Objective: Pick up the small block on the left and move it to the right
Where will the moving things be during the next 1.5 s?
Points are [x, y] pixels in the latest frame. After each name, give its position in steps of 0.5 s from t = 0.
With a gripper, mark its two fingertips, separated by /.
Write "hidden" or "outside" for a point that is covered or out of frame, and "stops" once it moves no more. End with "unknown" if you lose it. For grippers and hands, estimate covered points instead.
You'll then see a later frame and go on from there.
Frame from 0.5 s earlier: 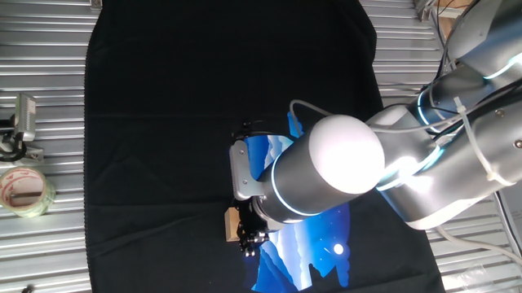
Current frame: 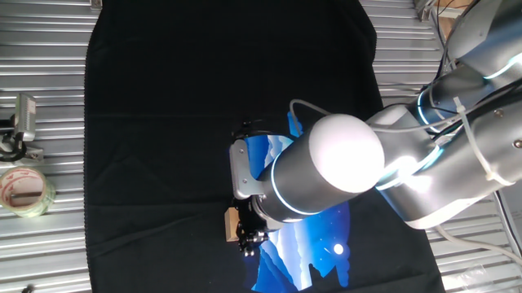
gripper: [236, 243]/[232, 207] [239, 237]/[234, 199] [244, 234]/[239, 195] [243, 234]/[238, 196]

